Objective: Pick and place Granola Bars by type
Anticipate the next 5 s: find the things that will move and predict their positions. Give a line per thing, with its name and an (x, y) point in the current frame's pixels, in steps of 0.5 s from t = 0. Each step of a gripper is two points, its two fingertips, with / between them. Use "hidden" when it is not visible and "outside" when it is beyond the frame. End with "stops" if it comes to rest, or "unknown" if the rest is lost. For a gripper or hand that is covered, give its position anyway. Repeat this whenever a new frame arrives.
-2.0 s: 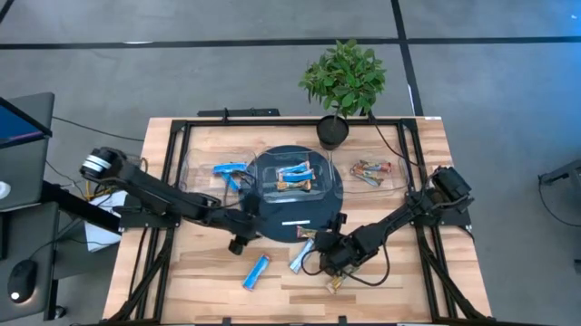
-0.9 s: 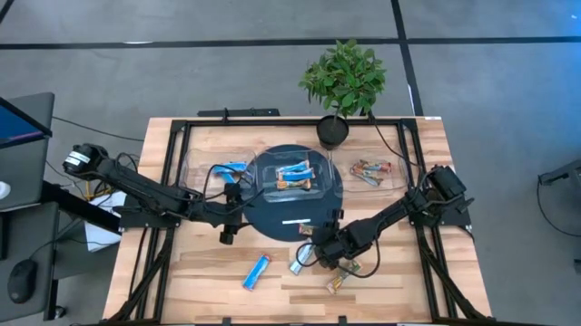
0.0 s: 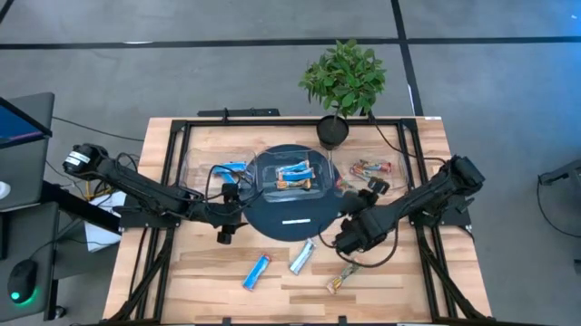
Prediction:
red and tan granola bar: (349, 190) (361, 172) (364, 161) hidden (367, 173) stops
yellow granola bar: (344, 276) (344, 276) (344, 276) (344, 276) (344, 276) (344, 276) (344, 276) (344, 276) (344, 272) (337, 255) (330, 242)
robot's left gripper: (250, 207)/(249, 222) (251, 207)/(249, 222) (251, 207)/(250, 222) (256, 213)/(253, 228) (264, 229)/(257, 244) stops
robot's right gripper: (357, 196)/(359, 193) (375, 178)/(378, 175) (371, 167)/(374, 163) (365, 172)/(375, 158) (327, 225)/(331, 206) (310, 244)/(312, 227) (315, 256)/(315, 237) (341, 285)/(341, 266) (344, 284)/(346, 266) (337, 256)/(341, 242) (329, 242)/(329, 237)

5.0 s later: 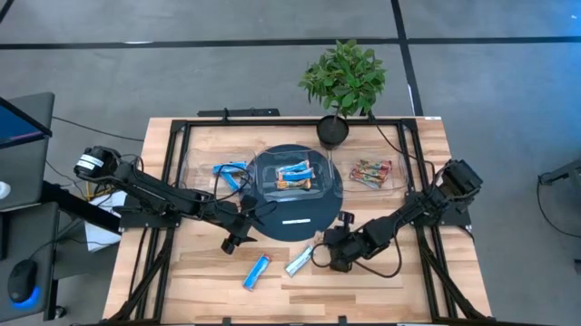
yellow granola bar: (330, 242) (308, 229) (285, 225) (278, 230) (279, 227) (278, 226) (282, 229) (287, 209) (288, 185) (285, 172) (282, 173)
robot's left gripper: (264, 225)/(258, 240) (264, 225)/(258, 239) (264, 225)/(258, 239) (268, 223)/(263, 238) (283, 228)/(277, 241) (281, 223)/(278, 234) (283, 228)/(282, 233) (296, 206)/(296, 212) (289, 163)/(290, 168) (287, 158)/(290, 168) (283, 150)/(286, 160)
robot's right gripper: (329, 242)/(329, 237) (304, 230)/(304, 227) (287, 224)/(287, 215) (300, 230)/(300, 213) (317, 231)/(320, 214) stops

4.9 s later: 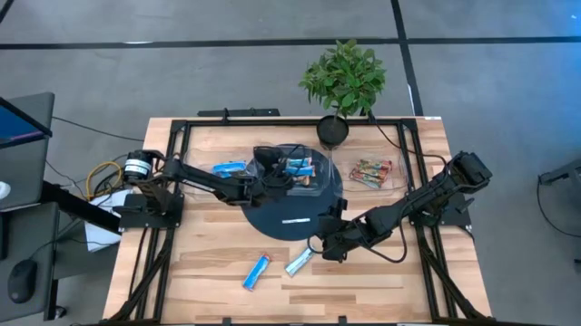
blue granola bar: (256, 272) (256, 272) (256, 272) (256, 272) (256, 272) (256, 272) (257, 272) (274, 255) (292, 239) (299, 234) (297, 231)
silver and light blue granola bar: (300, 261) (300, 261) (300, 261) (300, 261) (300, 261) (300, 261) (300, 261) hidden hidden (325, 244) (325, 244)
robot's left gripper: (282, 152)/(285, 162) (283, 155)/(285, 164) (265, 225)/(261, 240) (243, 253)/(235, 266) (245, 268)/(237, 277) (243, 282)/(238, 286) (242, 290)/(242, 290) (280, 259)/(280, 259) (286, 251)/(286, 251) (262, 226)/(262, 226) (248, 210)/(248, 215)
robot's right gripper: (316, 234)/(318, 217) (317, 235)/(319, 218) (317, 235)/(319, 218) (316, 234)/(319, 217) (316, 234)/(319, 217) (316, 234)/(319, 217) (316, 234)/(319, 217) (316, 234)/(319, 217) (308, 237)/(309, 220) (298, 243)/(295, 226) (297, 239)/(295, 224)

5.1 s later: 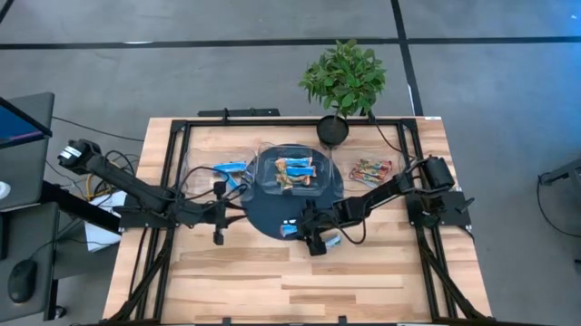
blue granola bar: (297, 230) (297, 230) (298, 235) (298, 235) (297, 234) (295, 233) (294, 235) (296, 236) (313, 222) (338, 196) (358, 176)
robot's left gripper: (248, 210)/(248, 215) (247, 209)/(247, 214) (246, 208)/(246, 213) (246, 208)/(246, 213) (245, 208)/(245, 213) (240, 207)/(240, 212) (241, 197)/(242, 202) (245, 206)/(245, 211) stops
robot's right gripper: (298, 238)/(295, 224) (297, 234)/(296, 228) (299, 244)/(297, 235) (298, 241)/(295, 230) (297, 237)/(296, 233) (295, 237)/(294, 234) (295, 239)/(294, 236) (294, 240)/(294, 237) (309, 226)/(309, 223) (341, 194)/(342, 191) (359, 172)/(360, 170)

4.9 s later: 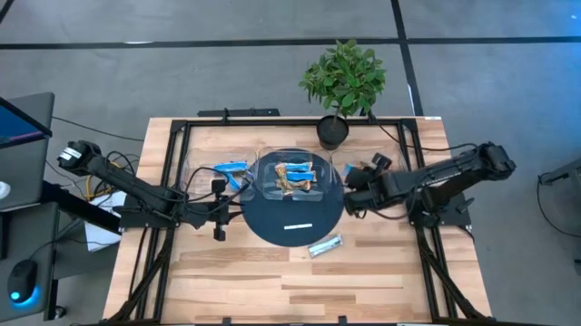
blue granola bar: (358, 176) hidden hidden (352, 186) stops
robot's left gripper: (245, 206)/(245, 211) (245, 206)/(245, 211) (250, 215)/(250, 220) (270, 237)/(269, 243) (287, 237)/(285, 243) (311, 239)/(307, 253) (324, 244)/(319, 261) (323, 239)/(320, 255) (322, 234)/(319, 250) (322, 234)/(320, 247) (321, 238)/(320, 243)
robot's right gripper: (357, 174)/(358, 172) (362, 171)/(369, 164) (353, 173)/(363, 161) (340, 214)/(347, 198) (328, 247)/(330, 231) (341, 237)/(346, 222) stops

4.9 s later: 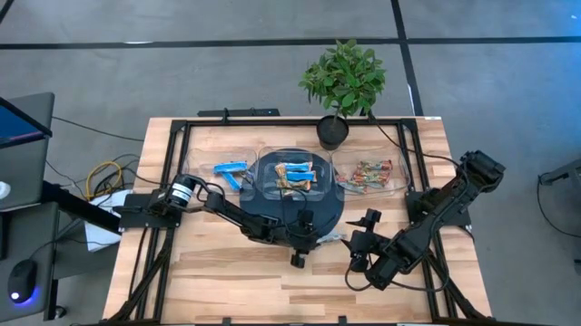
silver and light blue granola bar: (330, 238) (330, 236) (330, 232) (320, 220) (301, 193) (283, 168) (292, 176) (294, 177) (299, 178) stops
robot's left gripper: (321, 237)/(320, 244) (322, 235)/(321, 239) (321, 230)/(320, 234) (312, 218)/(312, 221) (293, 192)/(294, 195) (279, 167)/(279, 171) (278, 165)/(279, 171) (283, 161)/(284, 167) (277, 168)/(278, 175) (231, 175)/(233, 182) (201, 163)/(203, 171)
robot's right gripper: (342, 239)/(346, 223) (342, 239)/(346, 223) (342, 239)/(346, 223) (342, 238)/(347, 223) (342, 238)/(347, 223) (341, 237)/(346, 221) (340, 233)/(345, 218) (340, 232)/(345, 217) (336, 225)/(343, 210) (327, 207)/(335, 193) (325, 191)/(329, 172)

